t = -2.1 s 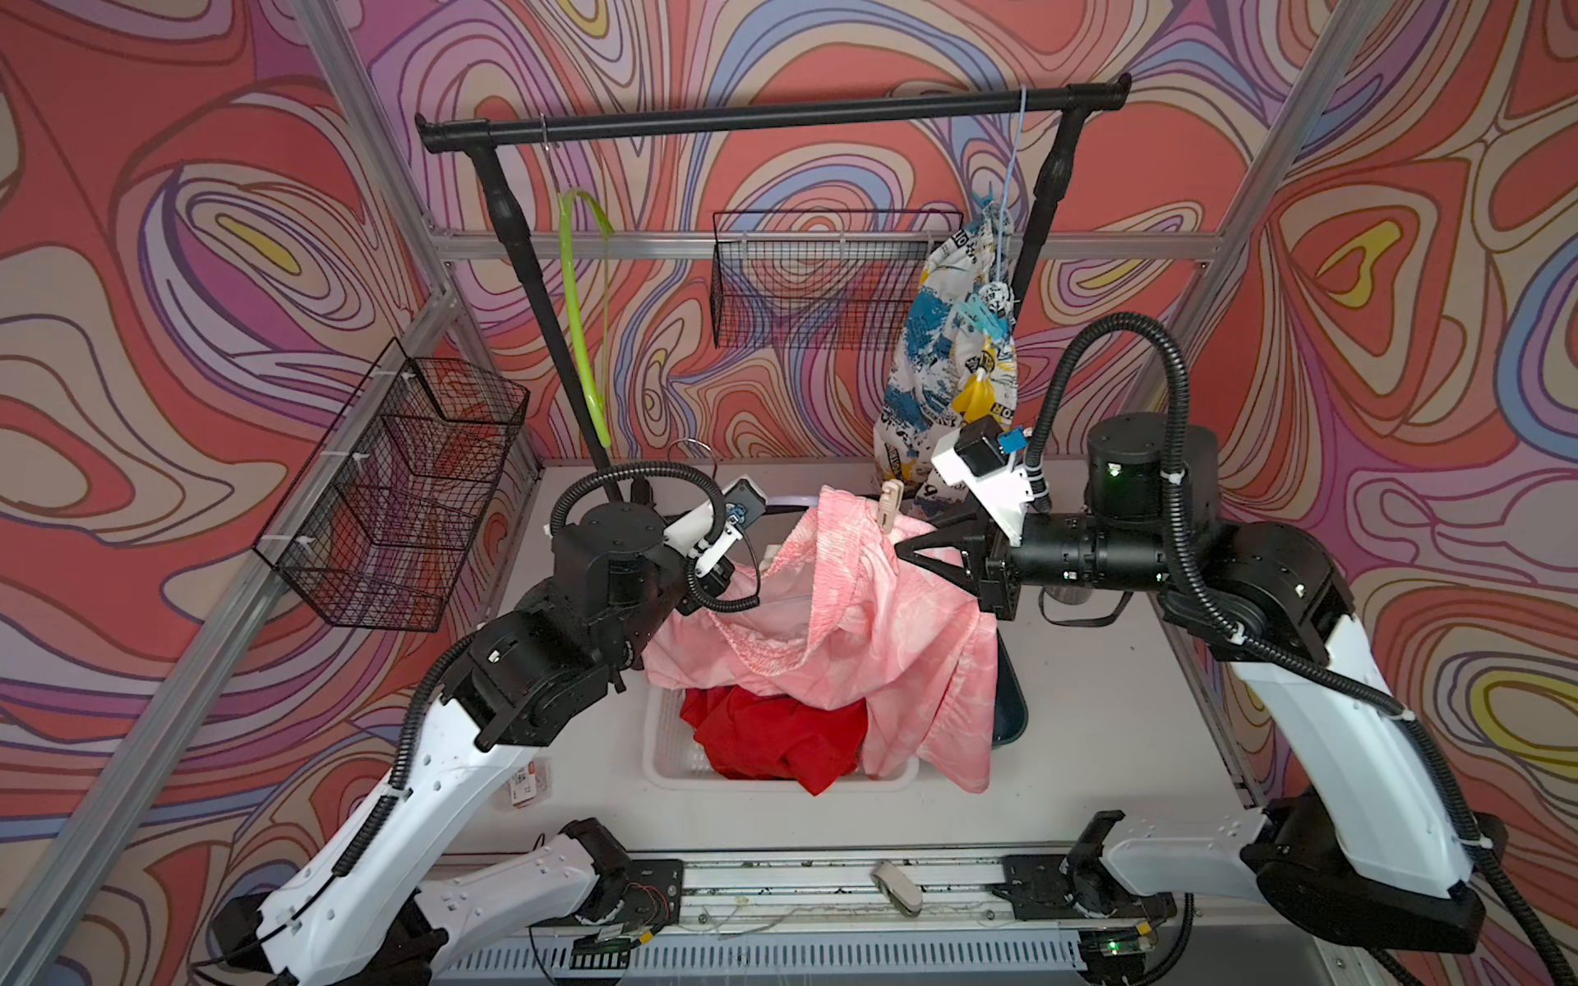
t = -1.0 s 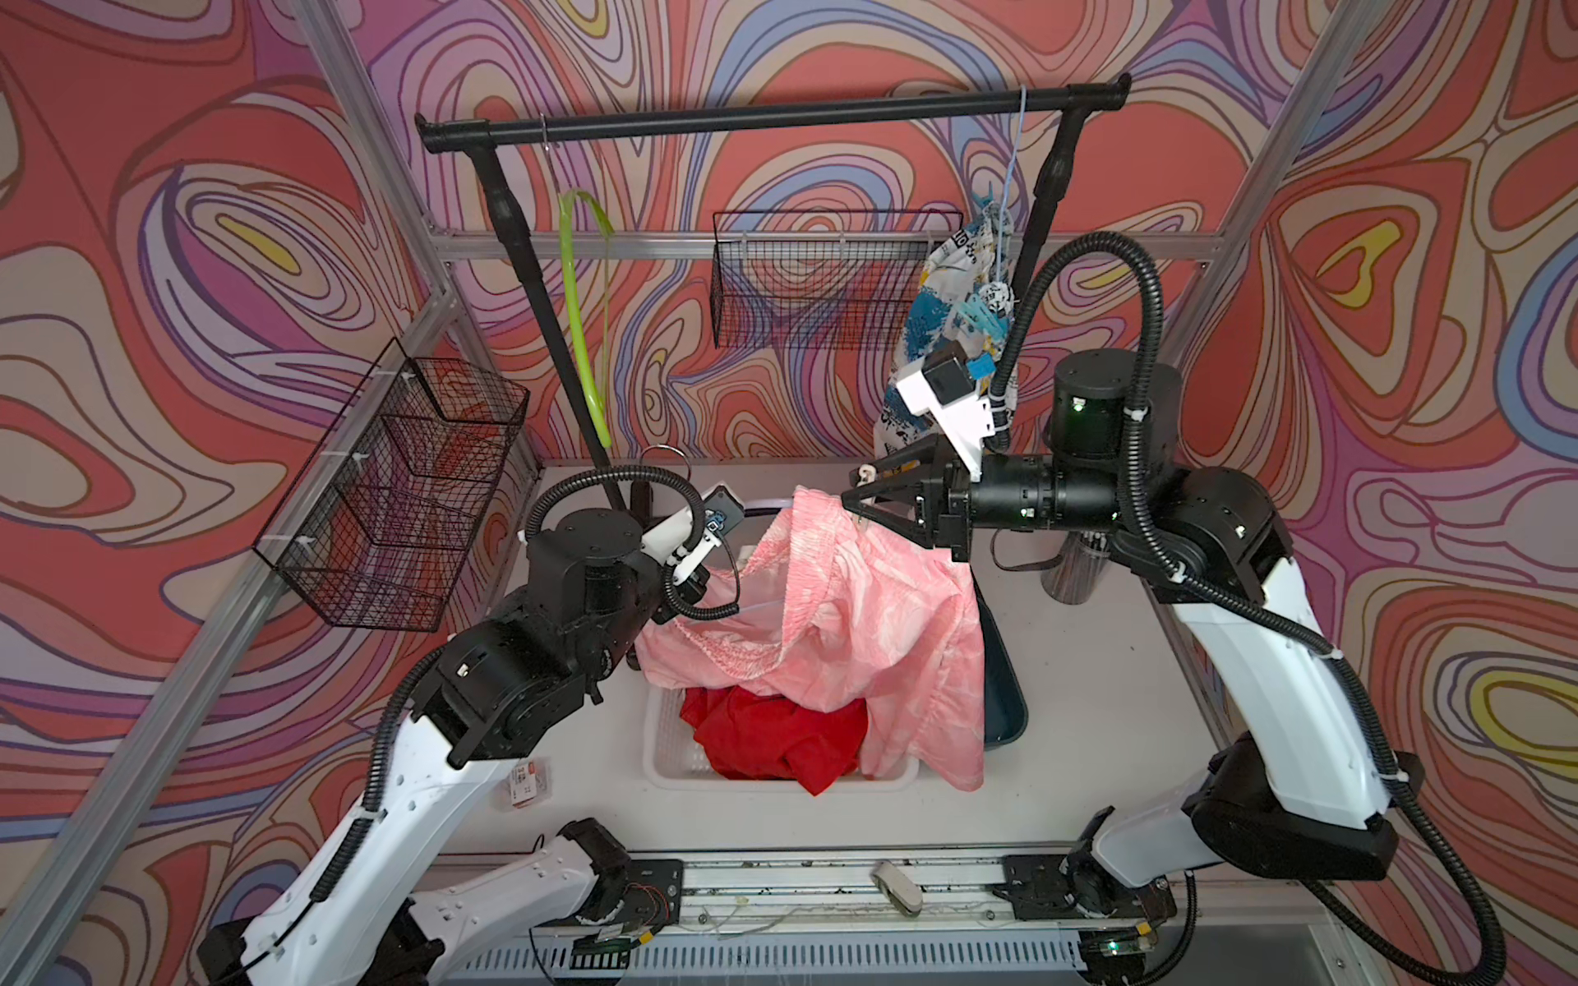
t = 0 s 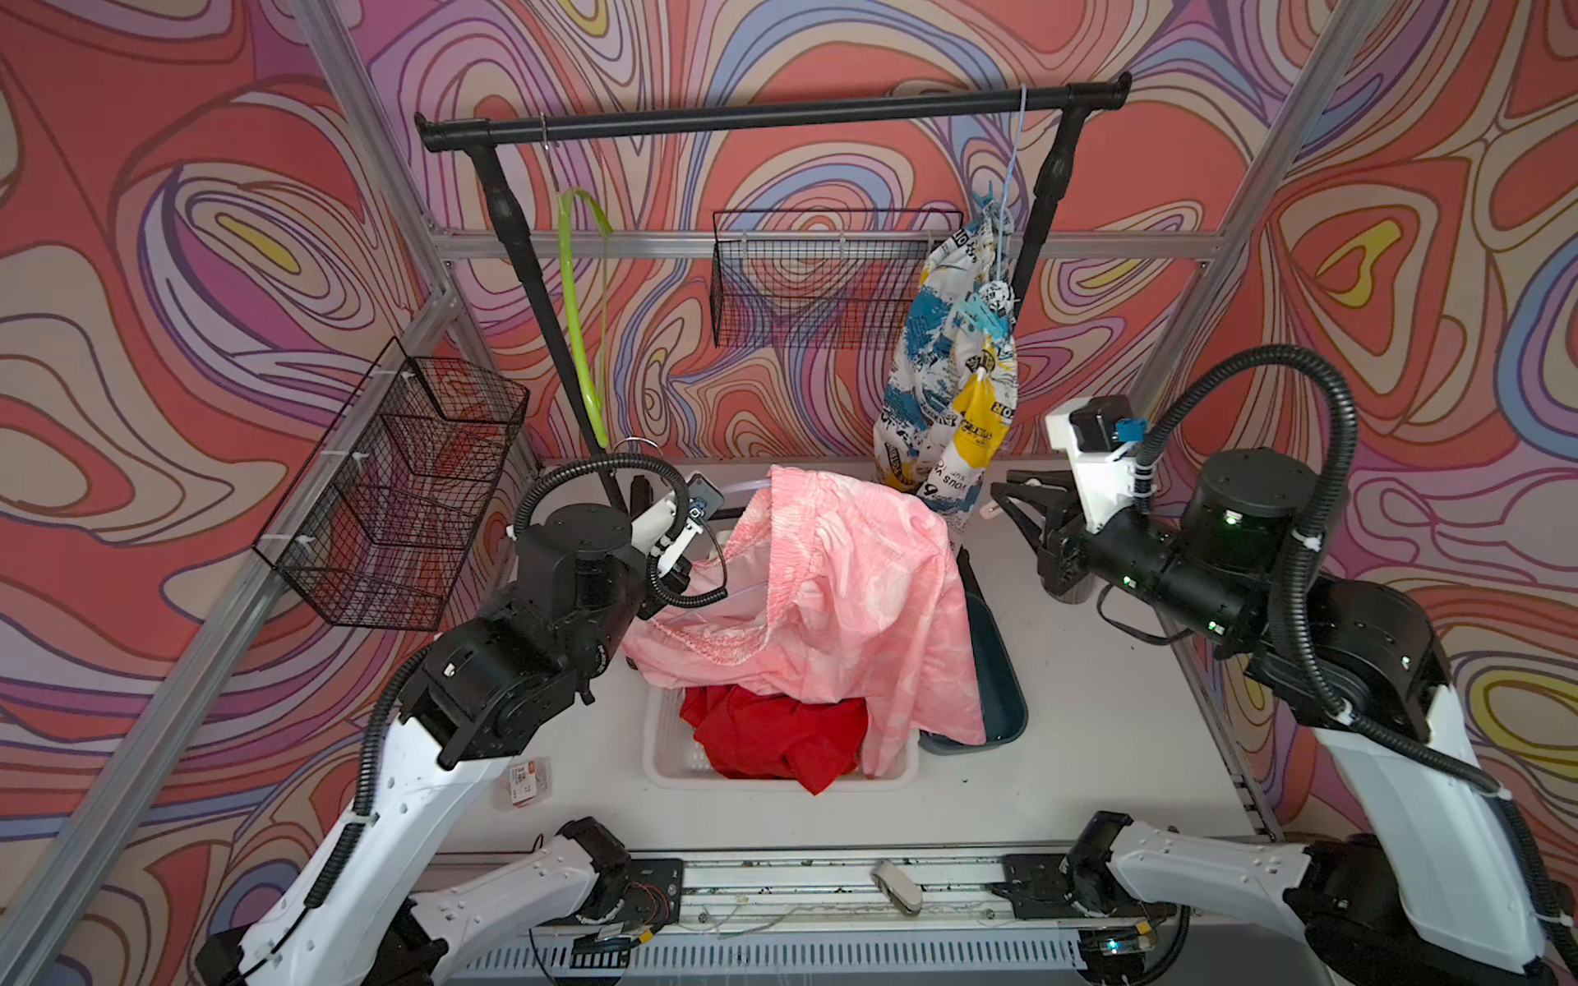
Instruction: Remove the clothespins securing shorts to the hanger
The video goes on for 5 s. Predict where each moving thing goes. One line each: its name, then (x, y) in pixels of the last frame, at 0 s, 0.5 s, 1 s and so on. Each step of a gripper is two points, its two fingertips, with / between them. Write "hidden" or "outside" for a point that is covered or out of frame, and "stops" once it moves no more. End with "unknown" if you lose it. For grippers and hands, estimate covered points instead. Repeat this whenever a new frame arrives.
pale pink clothespin: (994, 505) hidden hidden hidden hidden hidden hidden (949, 678) stops
robot's left gripper: (657, 510)/(660, 513) (649, 509)/(653, 512) (659, 495)/(663, 498) (672, 501)/(675, 504) (671, 505)/(674, 508) (661, 500)/(664, 503) (666, 501)/(669, 504) (662, 512)/(666, 515) (665, 520)/(668, 523) (664, 537)/(668, 540) (621, 522)/(625, 526)
robot's right gripper: (996, 487)/(1003, 482) (998, 535)/(1005, 532) (969, 663)/(975, 662) (945, 648)/(977, 648) (992, 506)/(1035, 508) (921, 481)/(965, 484) (825, 491)/(883, 486) (770, 517)/(808, 512) (857, 498)/(857, 498) (971, 451)/(971, 451) (938, 466)/(938, 466)

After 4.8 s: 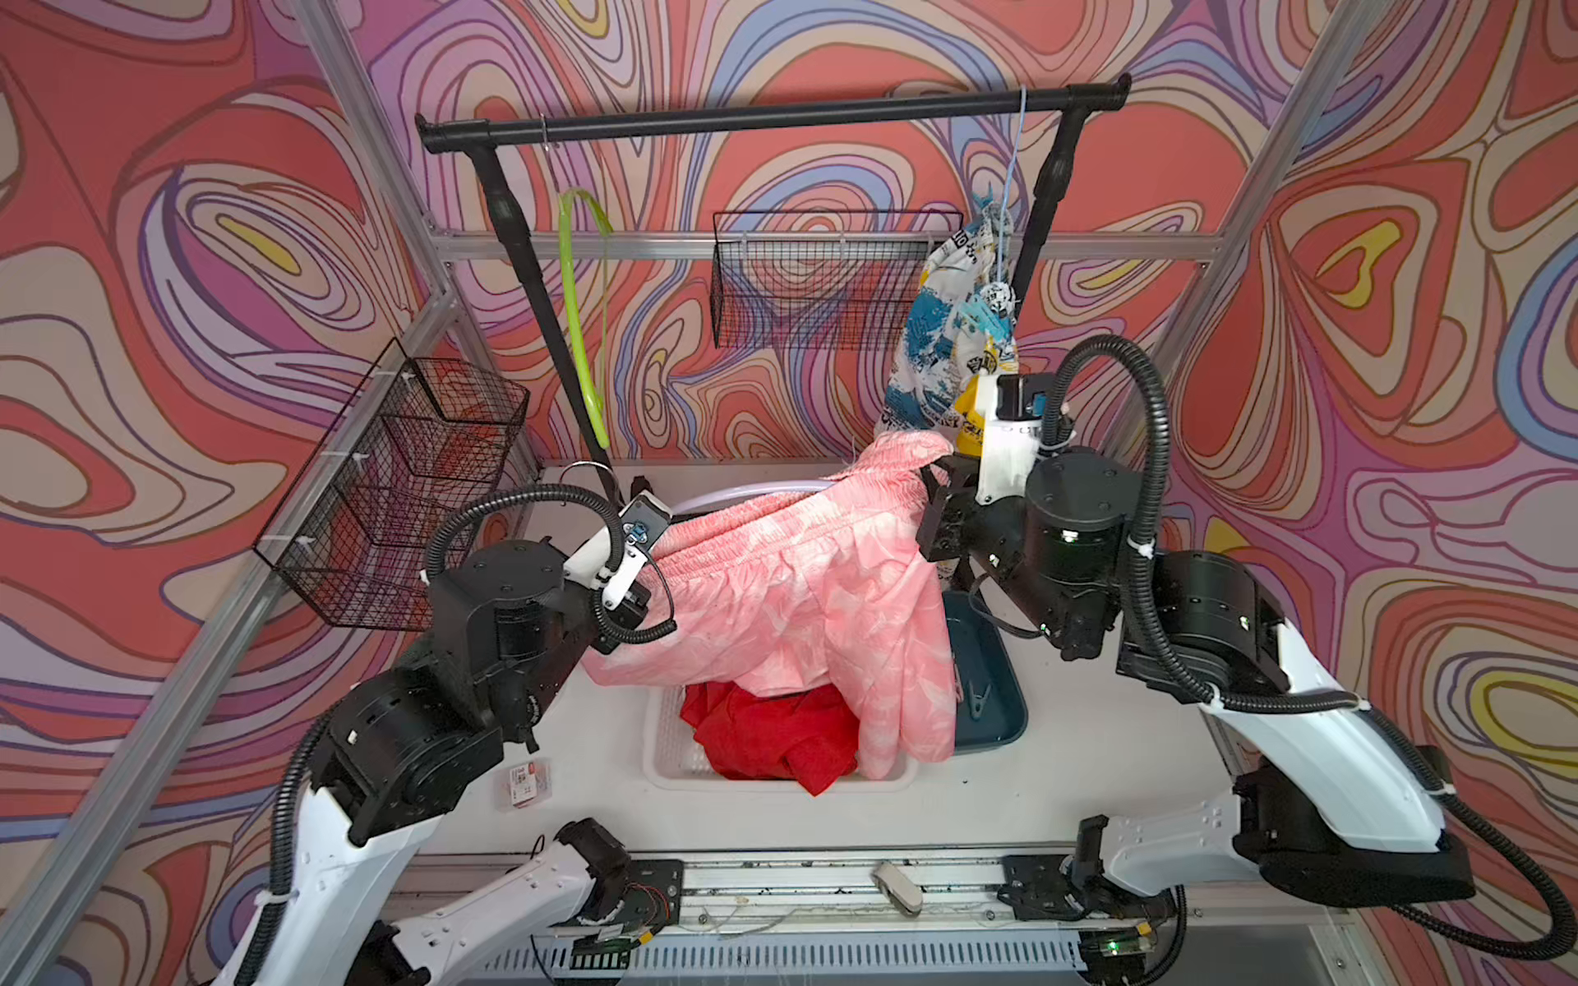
pink shorts: (811, 592) (804, 594) (804, 606) (809, 587) (825, 607) (796, 626) (784, 649) (803, 624) (789, 652) (759, 703) (776, 696)
lilac hanger: (720, 542) (747, 520) (730, 505) (732, 518) (764, 540) (719, 530) (592, 520) (593, 514) (591, 527) (570, 547) (641, 516)
robot's left gripper: (621, 532)/(625, 535) (621, 508)/(625, 511) (606, 506)/(611, 508) (618, 531)/(623, 533) (701, 571)/(705, 574) (668, 555)/(672, 557) (554, 533)/(560, 535) (557, 537)/(562, 539) (560, 547)/(565, 548) (537, 564)/(543, 566) (578, 545)/(584, 546)
robot's right gripper: (931, 453)/(931, 453) (953, 487)/(953, 487) (941, 498)/(941, 498) (915, 437)/(915, 437) (862, 424)/(862, 424) (758, 447)/(758, 447) (748, 483)/(748, 483) (846, 434)/(846, 434) (745, 500)/(745, 500) (682, 676)/(682, 676) (771, 680)/(771, 680)

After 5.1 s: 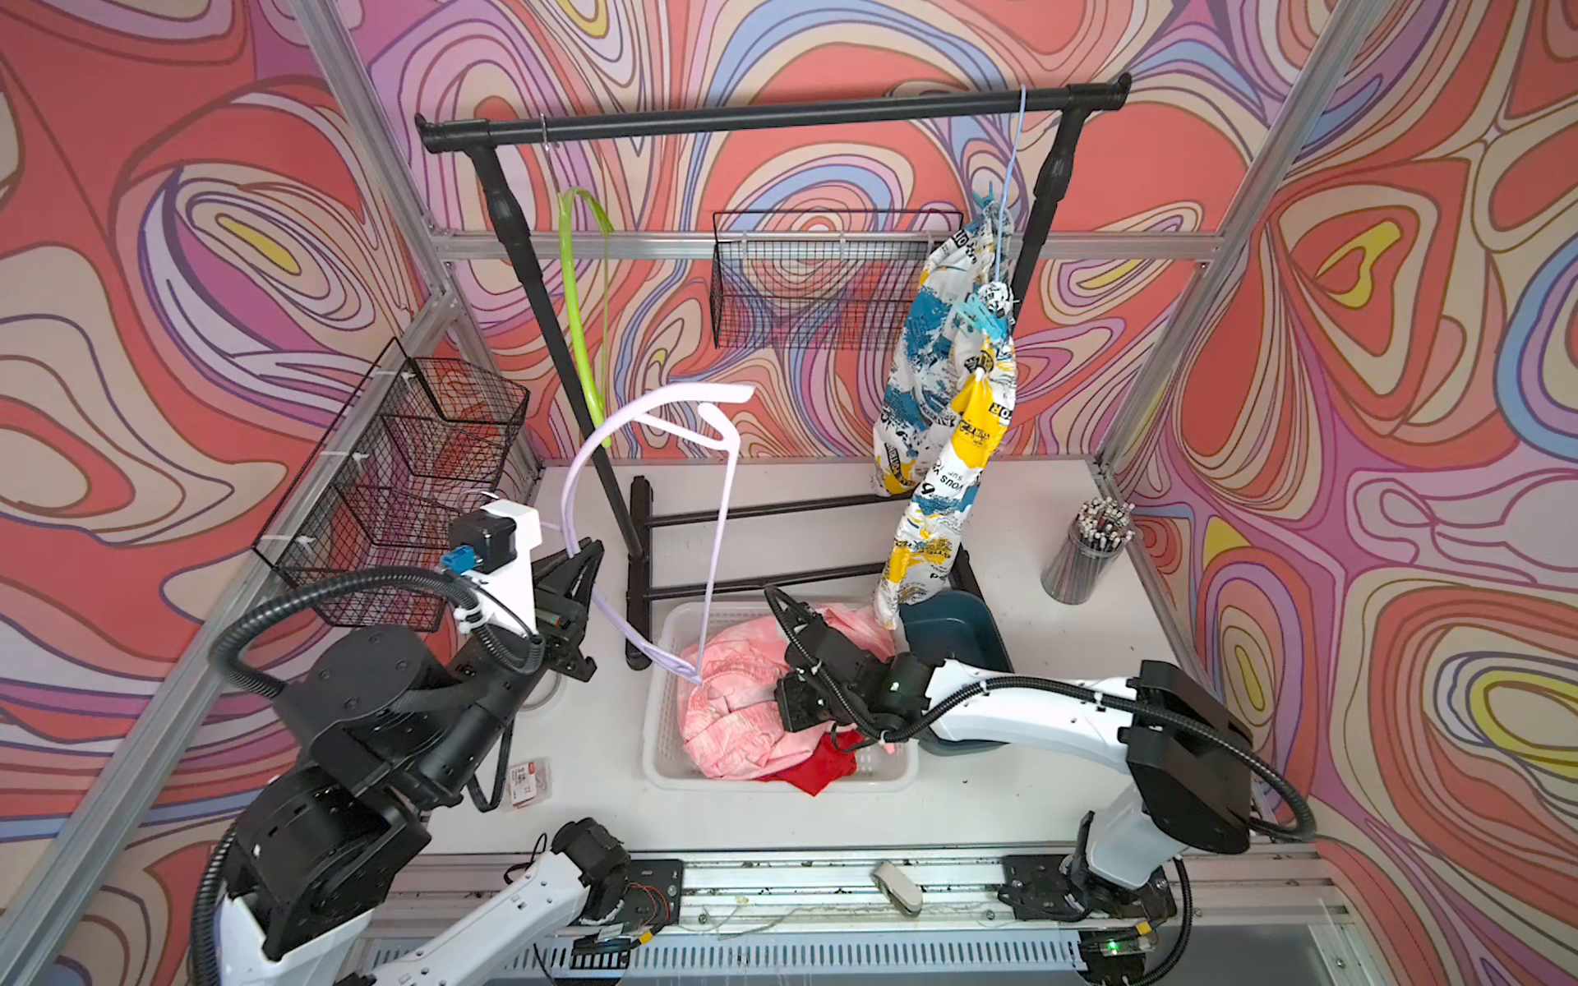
lilac hanger: (656, 510) (710, 498) (742, 505) (745, 544) (749, 583) (752, 621) (812, 537) (768, 392) (697, 307) (717, 254) (739, 266)
robot's left gripper: (597, 540)/(602, 542) (638, 523)/(643, 525) (633, 525)/(638, 527) (638, 560)/(642, 563) (654, 566)/(657, 570) (672, 577)/(676, 581) (660, 518)/(699, 547) (561, 512)/(608, 523) (605, 527)/(646, 535) stops
robot's right gripper: (778, 693)/(778, 693) (779, 692)/(798, 687) (865, 542)/(911, 522) (929, 510)/(984, 456) (810, 583)/(836, 544) (836, 586)/(838, 583) (910, 546)/(913, 543) (877, 431)/(881, 430) (751, 382)/(755, 381) (783, 329)/(788, 328) (782, 327)/(786, 327)

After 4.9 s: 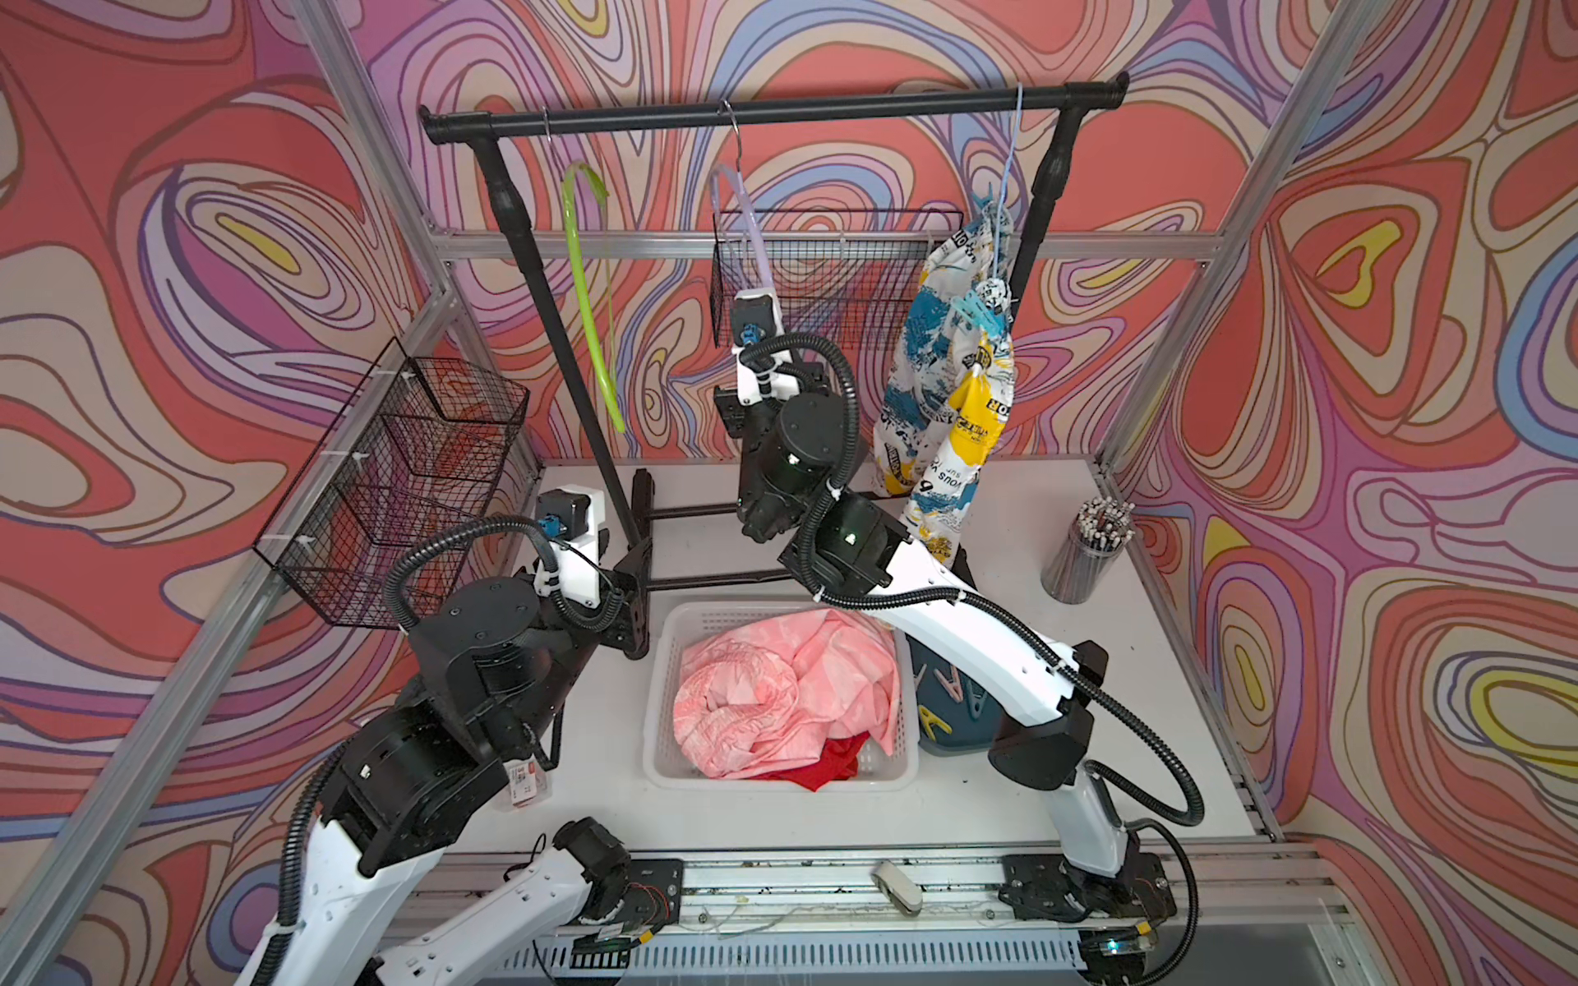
lilac hanger: (745, 269) (718, 256) (708, 261) (701, 266) (694, 271) (688, 276) (694, 277) (700, 278) stops
white, blue and yellow printed shorts: (949, 382) (949, 382) (949, 382) (949, 382) (949, 382) (949, 382) (958, 392) (967, 401) (973, 410) (967, 417) (959, 410)
robot's left gripper: (612, 532)/(651, 541) (607, 533)/(645, 541) (599, 532)/(637, 540) (615, 533)/(651, 543) (654, 523)/(688, 535) (840, 475)/(873, 496) (925, 400)/(963, 420) (984, 383)/(1015, 400) (983, 354)/(1026, 369) (972, 335)/(1010, 342) (969, 332)/(972, 332)
robot's right gripper: (777, 331)/(781, 331) (766, 319)/(770, 319) (751, 329)/(754, 329) (651, 436)/(695, 420) (861, 407)/(908, 397) (995, 467)/(1056, 464) (1034, 447)/(1093, 447) (1043, 453)/(1094, 457) (1021, 479)/(1067, 481) stops

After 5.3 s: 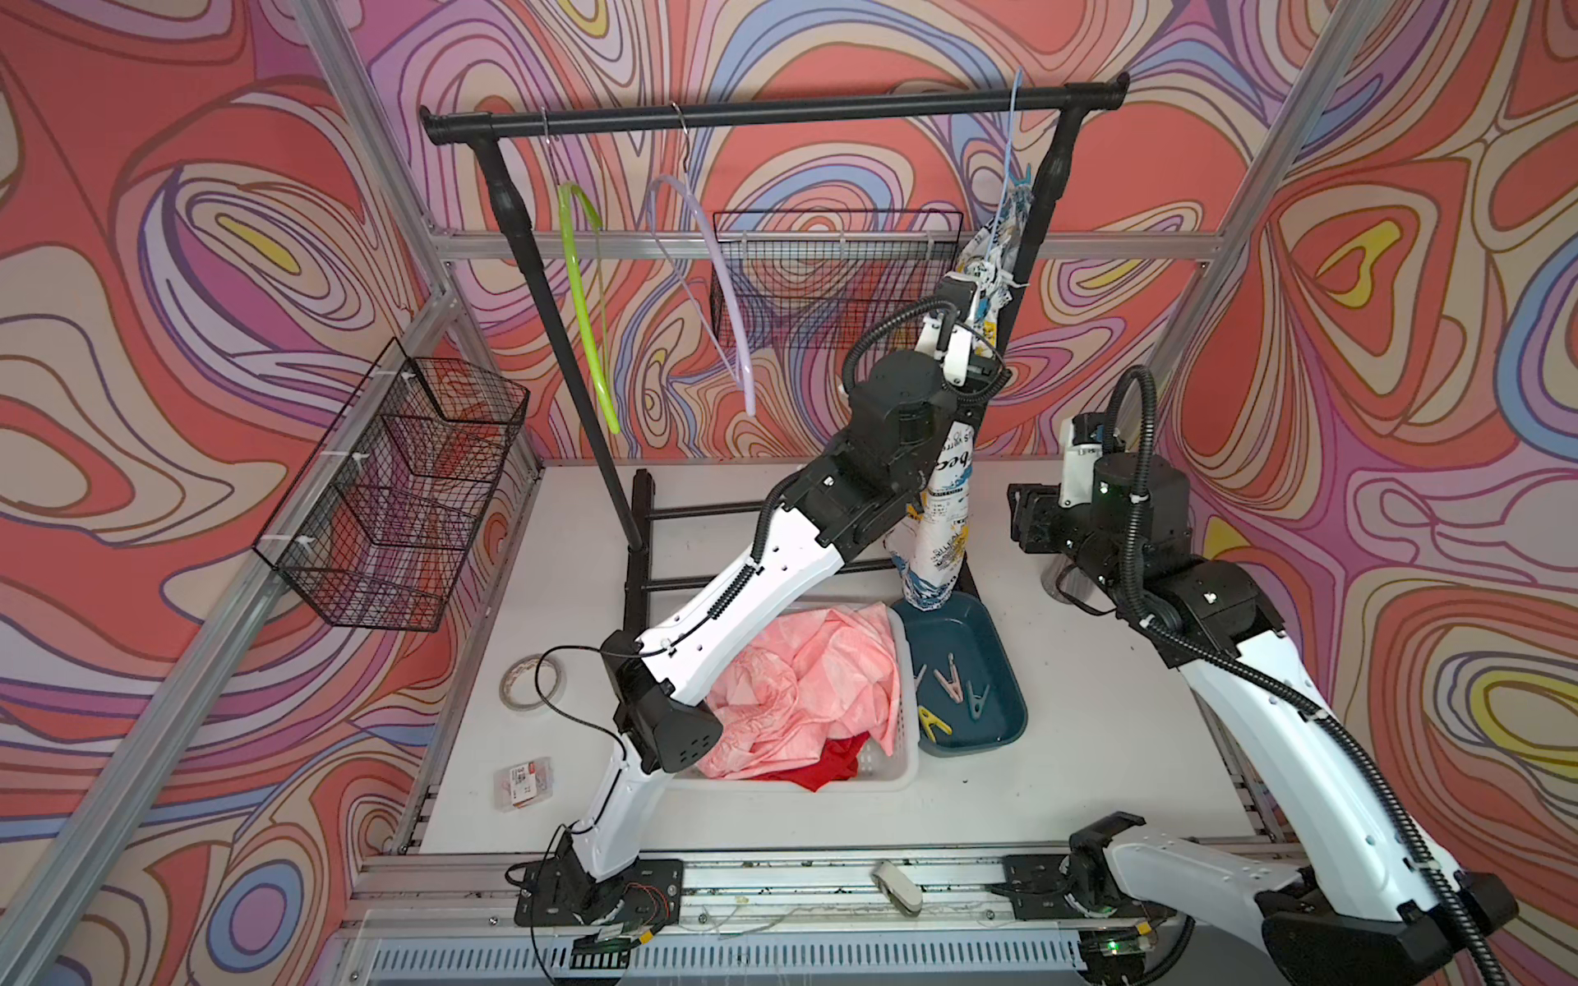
lilac hanger: (705, 279) (698, 279) (683, 279) (663, 279) (669, 279) (673, 280) (676, 282) (683, 283) stops
white, blue and yellow printed shorts: (954, 407) (921, 387) (820, 440) (683, 537) (741, 568) (771, 583) (795, 593) (809, 584) (810, 571) (802, 578) (796, 557)
light blue hanger: (999, 224) (925, 194) (836, 240) (747, 328) (823, 389) (864, 416) (896, 433) (916, 436) (899, 422) (864, 409) (835, 375)
blue clothespin: hidden (836, 279) (751, 343) (609, 451) (654, 498) (695, 495) (735, 480) (760, 449) (747, 426) (719, 428) (692, 413)
blue clothespin: (1016, 182) (965, 149) (911, 201) (868, 301) (952, 362) (993, 409) (1023, 452) (1050, 491) (1054, 510) (1026, 506) (1018, 456)
robot's left gripper: (962, 320)/(965, 321) (890, 269)/(894, 270) (692, 358)/(696, 360) (618, 478)/(621, 480) (628, 530)/(630, 533) (777, 515)/(779, 518) (759, 508)/(761, 511) (742, 446)/(744, 448) (733, 445)/(735, 447) (709, 426)/(712, 429) (685, 407)/(687, 409)
robot's right gripper: (1011, 489)/(1056, 489) (1001, 502)/(1041, 503) (994, 497)/(1032, 498) (926, 466)/(954, 464) (883, 463)/(899, 466) (826, 513)/(837, 512) (812, 552)/(823, 554) (796, 548)/(808, 551) (836, 555)/(851, 561) (843, 570)/(863, 577) (845, 520)/(875, 527)

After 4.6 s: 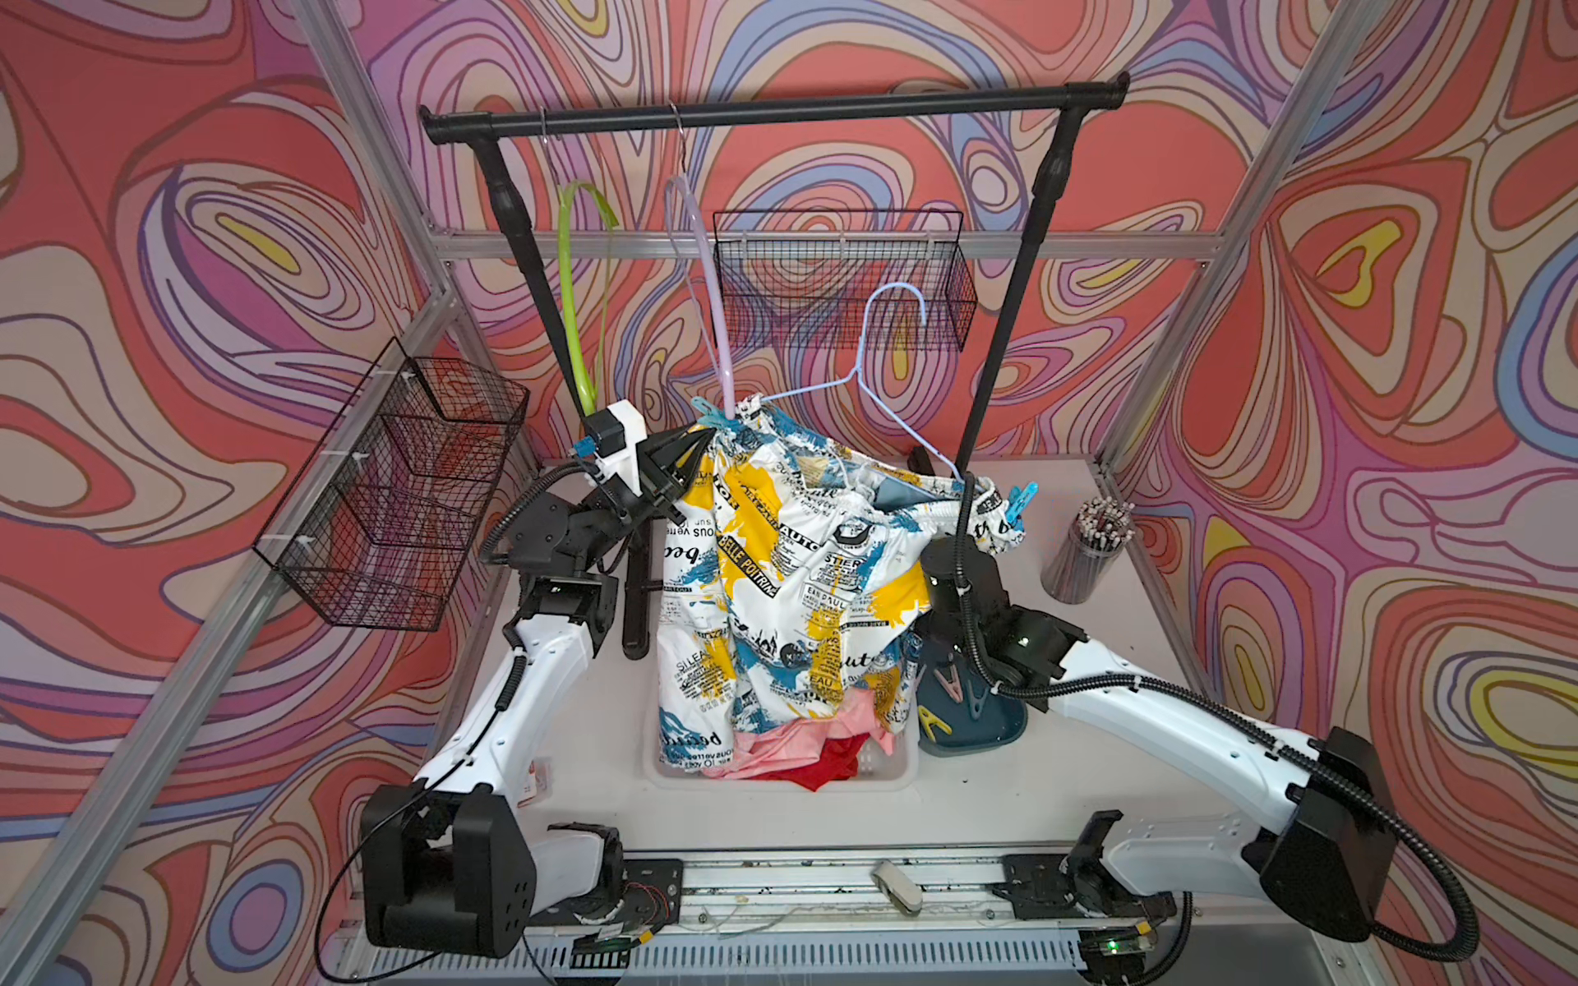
lilac hanger: (703, 283) (690, 283) (689, 283) (680, 284) (667, 284) (653, 285) (642, 286) (656, 286) (676, 284) stops
white, blue and yellow printed shorts: (796, 574) (796, 554) (792, 588) (777, 608) (750, 590) (723, 573) (703, 556) (755, 533) (771, 532) (781, 564) (794, 603)
light blue hanger: (858, 402) (828, 370) (821, 418) (800, 442) (778, 421) (755, 400) (737, 378) (763, 354) (781, 356) (810, 407) (843, 472)
blue clothespin: (715, 419) (685, 415) (676, 459) (655, 495) (637, 494) (620, 492) (604, 491) (603, 484) (612, 486) (636, 517) (664, 555)
blue clothespin: (1018, 503) (1017, 446) (996, 485) (964, 492) (929, 438) (893, 383) (867, 330) (930, 300) (968, 302) (997, 365) (1023, 443)
robot's left gripper: (707, 421)/(709, 424) (685, 420)/(687, 422) (680, 471)/(682, 473) (641, 500)/(645, 502) (619, 509)/(623, 511) (588, 497)/(591, 498) (609, 505)/(612, 507) (609, 499)/(612, 502) (622, 490)/(624, 493) (645, 499)/(647, 502) (666, 566)/(669, 569)
robot's right gripper: (844, 564)/(865, 570) (844, 538)/(873, 545) (847, 599)/(877, 604) (848, 594)/(885, 592) (872, 561)/(910, 556) (939, 534)/(982, 528) (966, 490)/(1004, 487) (1028, 476)/(1042, 479) (876, 500)/(884, 501) (866, 622)/(875, 623) (872, 680)/(882, 682)

